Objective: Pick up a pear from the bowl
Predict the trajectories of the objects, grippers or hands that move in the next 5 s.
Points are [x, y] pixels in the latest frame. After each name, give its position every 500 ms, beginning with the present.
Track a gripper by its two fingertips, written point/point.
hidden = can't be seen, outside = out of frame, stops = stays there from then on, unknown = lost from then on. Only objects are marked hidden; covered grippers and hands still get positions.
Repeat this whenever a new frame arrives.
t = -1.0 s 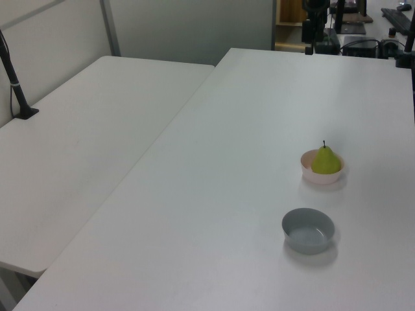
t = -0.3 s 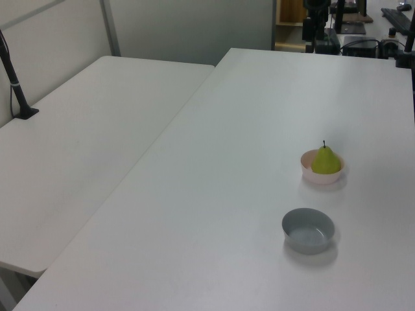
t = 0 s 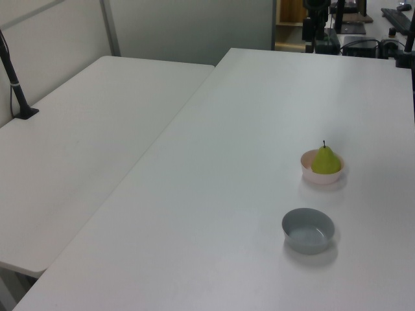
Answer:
green pear: [326, 161] [326, 161] [326, 161] [326, 161] [326, 161] [326, 161] [326, 161] [325, 161] [324, 154] [323, 136] [318, 118]
gripper: [319, 41]/[310, 53] [314, 44]/[306, 57] [306, 57]/[303, 72] [308, 73]/[311, 89] [318, 111]/[326, 128] [324, 135]/[335, 153] [321, 149]/[333, 167] [323, 155]/[331, 168] [322, 154]/[330, 167] [321, 132]/[330, 144] [319, 113]/[328, 125]

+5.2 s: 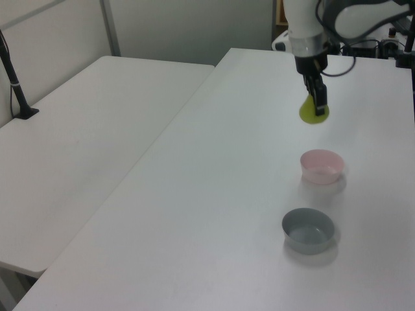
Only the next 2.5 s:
green pear: [314, 110] [301, 98] [292, 98] [286, 118] [283, 130] [282, 133]
gripper: [315, 104]/[321, 115] [303, 85]/[304, 95] [295, 92]/[295, 102] [287, 112]/[288, 123] [285, 124]/[286, 134] [284, 120]/[284, 135]

